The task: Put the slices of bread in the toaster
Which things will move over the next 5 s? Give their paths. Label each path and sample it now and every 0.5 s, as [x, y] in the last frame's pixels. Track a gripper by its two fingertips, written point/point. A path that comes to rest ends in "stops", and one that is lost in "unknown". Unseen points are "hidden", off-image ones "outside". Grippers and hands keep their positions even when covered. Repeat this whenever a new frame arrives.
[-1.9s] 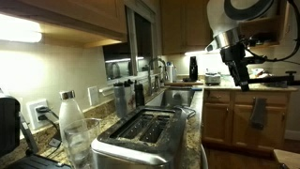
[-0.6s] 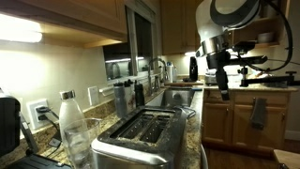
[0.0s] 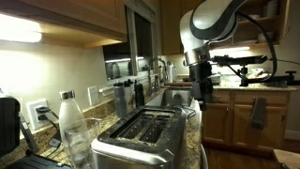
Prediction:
gripper: [210, 104]/[204, 110] [201, 103]/[190, 107] [191, 105]/[177, 109] [186, 109]/[171, 112] [188, 108]/[171, 111] [187, 110]/[170, 111] [187, 114]/[169, 114] [191, 120]/[173, 120] [191, 120]/[173, 120] [190, 119]/[172, 119] [188, 120]/[174, 120]

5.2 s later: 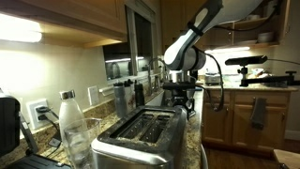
gripper: [188, 120]/[173, 119] [188, 118]/[172, 117] [187, 116]/[170, 115] [184, 117]/[173, 117] [180, 119]/[177, 119] [180, 119]/[177, 119] [179, 117]/[177, 117] [179, 117]/[177, 117] [180, 116]/[178, 116] [181, 113]/[178, 114] [180, 110]/[178, 111]

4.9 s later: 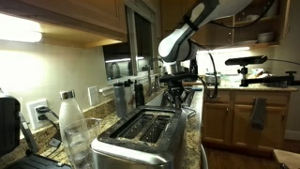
slice of bread: [179, 113] [179, 111] [180, 103] [181, 96] [182, 90] [187, 90] [186, 92] [183, 94] [178, 98] [174, 102] [169, 103]
gripper: [180, 111]/[178, 111] [180, 109]/[178, 110] [182, 101]/[179, 101] [184, 93]/[182, 93] [184, 86]/[181, 87] [187, 84]/[183, 85] [189, 87]/[185, 87] [186, 84]/[181, 85] [183, 91]/[178, 92] [176, 98]/[171, 98] [173, 97]/[168, 97]

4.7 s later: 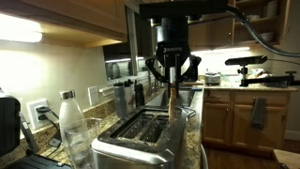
slice of bread: [172, 104] [167, 102] [166, 106] [165, 109] [164, 111] [161, 124] [158, 137] [157, 142] stops
gripper: [175, 97]/[170, 97] [171, 96]/[166, 96] [169, 100]/[164, 99] [170, 103]/[165, 102] [168, 103]/[163, 103] [167, 105]/[162, 105] [174, 107]/[156, 106] [188, 108]/[156, 107] [192, 103]/[161, 101] [198, 90]/[172, 89] [195, 82]/[173, 82]

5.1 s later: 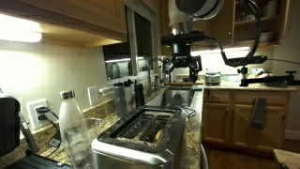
gripper: [193, 83]/[172, 83] [189, 90]/[170, 91] [191, 96]/[172, 98] [191, 99]/[172, 101] [191, 101]/[172, 103] [188, 104]/[171, 107] [184, 108]/[168, 110] [183, 112]/[167, 114] [183, 114]/[167, 116] [180, 115]/[165, 117] [178, 116]/[163, 118]

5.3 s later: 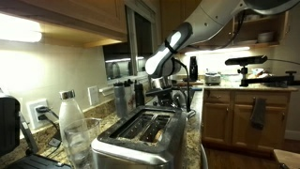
gripper: [178, 117]/[163, 119] [175, 120]/[165, 121] [174, 120]/[166, 120] [173, 119]/[166, 120] [172, 118]/[167, 119] [172, 118]/[167, 118] [170, 116]/[167, 116] [170, 115]/[167, 115] [170, 113]/[167, 113] [170, 111]/[167, 111] [172, 107]/[169, 108]

